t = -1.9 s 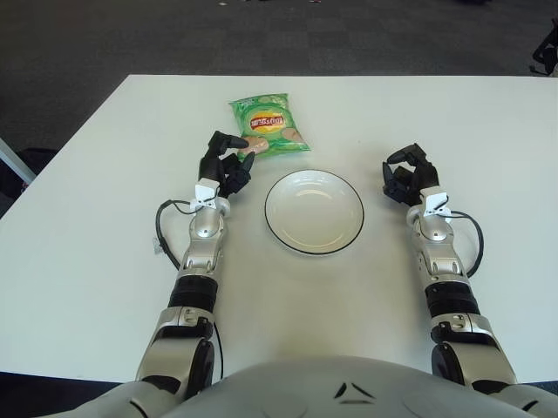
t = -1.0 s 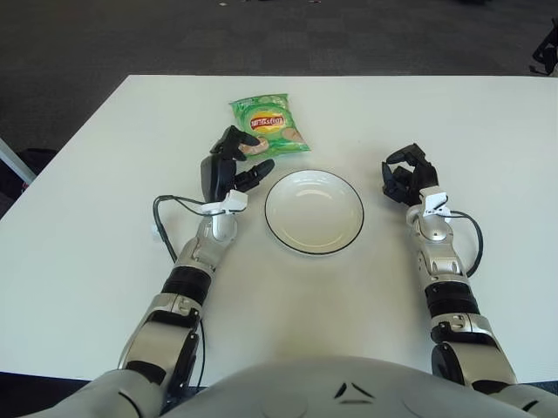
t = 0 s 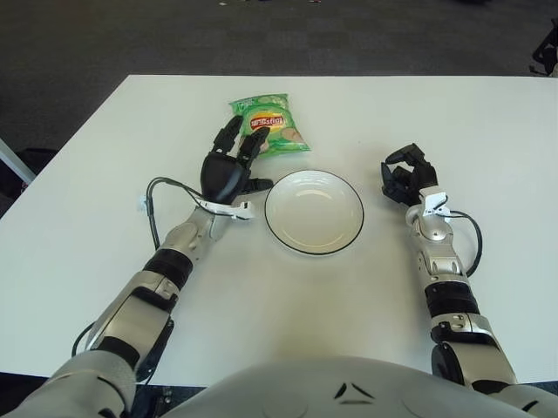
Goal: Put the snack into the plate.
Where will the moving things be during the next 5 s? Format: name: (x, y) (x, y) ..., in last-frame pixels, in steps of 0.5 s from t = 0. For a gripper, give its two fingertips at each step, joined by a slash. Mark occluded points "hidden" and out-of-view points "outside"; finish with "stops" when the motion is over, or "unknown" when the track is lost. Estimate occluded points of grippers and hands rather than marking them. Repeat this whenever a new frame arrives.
left gripper: (272, 184)/(267, 129) (267, 187)/(262, 125) (267, 184)/(265, 121) (269, 179)/(269, 116) (269, 176)/(271, 113) (267, 173)/(268, 113) (265, 171)/(265, 112) (263, 168)/(263, 110) (266, 167)/(265, 113) (269, 166)/(267, 117) (270, 163)/(265, 123)

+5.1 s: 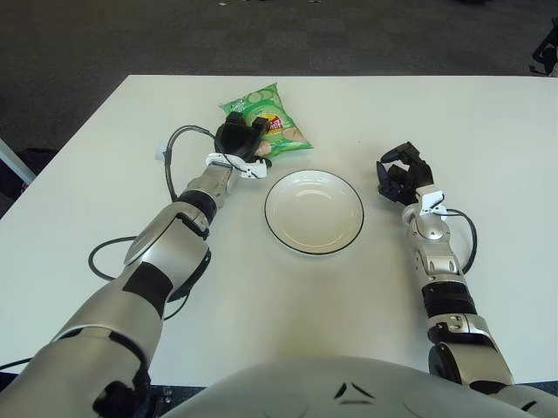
green bag of chips: (266, 122) (264, 121) (262, 121) (265, 123) (284, 131) (303, 138) (318, 145) stops
left gripper: (270, 163)/(265, 124) (271, 161)/(264, 124) (269, 159)/(261, 123) (263, 152)/(255, 121) (277, 152)/(268, 123) (291, 153)/(281, 125) (304, 160)/(295, 133) (304, 171)/(297, 146) (298, 177)/(296, 151) (282, 177)/(291, 139) (265, 176)/(285, 127)

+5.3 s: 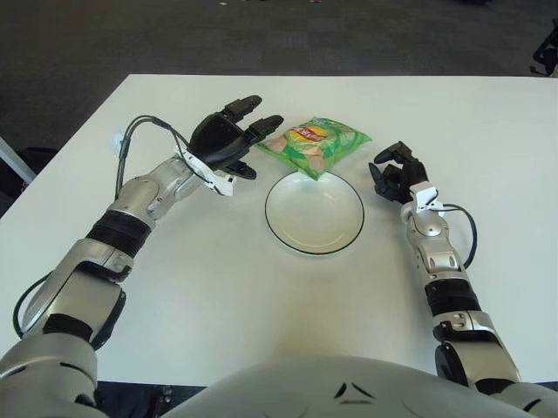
green bag of chips: (318, 145) (318, 145) (318, 145) (319, 145) (323, 145) (325, 147) (327, 150) (330, 152) (327, 151) (324, 148) (333, 149)
white plate with dark rim: (314, 212) (314, 212) (314, 212) (314, 212) (314, 212) (317, 215) (321, 219) (324, 224) stops
left gripper: (255, 175)/(282, 119) (267, 176)/(286, 118) (274, 175)/(289, 119) (282, 175)/(293, 120) (290, 173)/(303, 120) (296, 173)/(309, 126) (300, 174)/(313, 132) (305, 175)/(317, 139) (306, 169)/(312, 137) (307, 162)/(306, 133) (308, 159)/(308, 132)

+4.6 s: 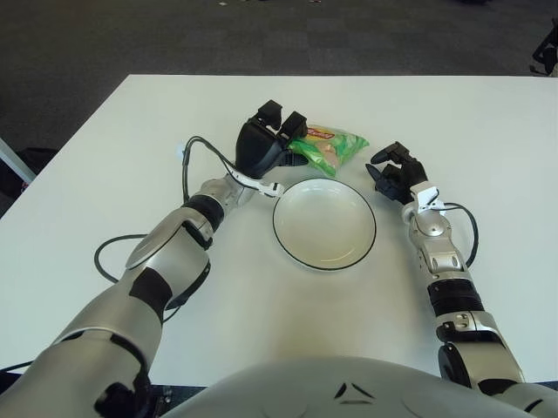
green bag of chips: (323, 148) (335, 149) (346, 151) (355, 157) (359, 172) (363, 179) (356, 180) (354, 199) (367, 199) stops
left gripper: (307, 160)/(305, 132) (309, 159)/(308, 132) (310, 158)/(311, 131) (312, 164)/(314, 137) (312, 183)/(317, 154) (320, 206)/(323, 175) (303, 209)/(310, 177) (308, 213)/(316, 178) (309, 217)/(320, 179) (327, 218)/(337, 176) (333, 217)/(341, 175)
right gripper: (367, 165)/(371, 161) (367, 165)/(371, 161) (367, 166)/(371, 161) (369, 167)/(373, 161) (372, 168)/(376, 162) (378, 165)/(382, 159) (379, 165)/(384, 159) (382, 165)/(386, 159) (391, 166)/(397, 159) (396, 166)/(400, 159) (397, 166)/(401, 159)

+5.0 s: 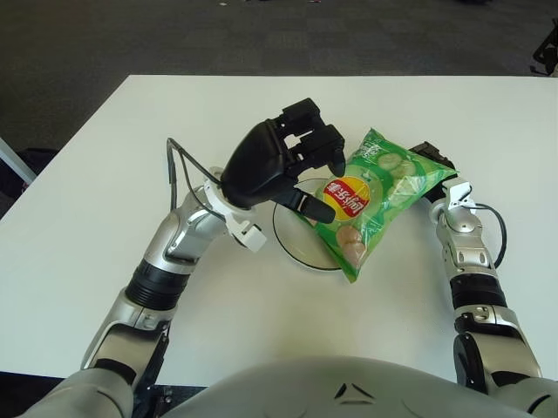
green bag of chips: (370, 198) (370, 198) (371, 198) (371, 198) (370, 198) (369, 198) (368, 198) (366, 199) (363, 199) (364, 201) (359, 209)
left gripper: (333, 217)/(341, 175) (335, 218)/(343, 176) (335, 218)/(343, 175) (333, 217)/(341, 175) (331, 216)/(339, 174) (329, 215)/(337, 173) (327, 214)/(334, 172) (318, 174)/(330, 120) (307, 123)/(324, 56) (252, 89)/(229, 64) (230, 104)/(212, 74)
right gripper: (397, 166)/(401, 159) (398, 167)/(403, 160) (398, 167)/(403, 160) (398, 167)/(403, 160) (398, 167)/(402, 160) (396, 167)/(401, 160) (395, 166)/(400, 159) (386, 163)/(391, 147) (375, 159)/(381, 132) (388, 130)/(405, 110) (400, 123)/(405, 106)

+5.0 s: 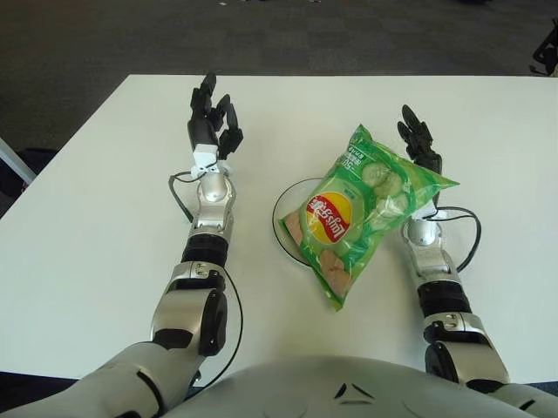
left gripper: (230, 104)/(212, 74) (238, 107)/(225, 87) (245, 110)/(237, 97) (252, 111)/(242, 100) (253, 114)/(243, 105) (250, 116)/(238, 109) (250, 115)/(238, 108) (251, 118)/(239, 109) stops
right gripper: (400, 123)/(405, 106) (401, 150)/(408, 130) (402, 171)/(414, 147) (404, 162)/(429, 132) (422, 150)/(457, 125) (446, 141)/(482, 129) (431, 145)/(462, 135) (440, 139)/(472, 123) (458, 136)/(468, 119) (493, 132)/(487, 127) (453, 139)/(427, 114)

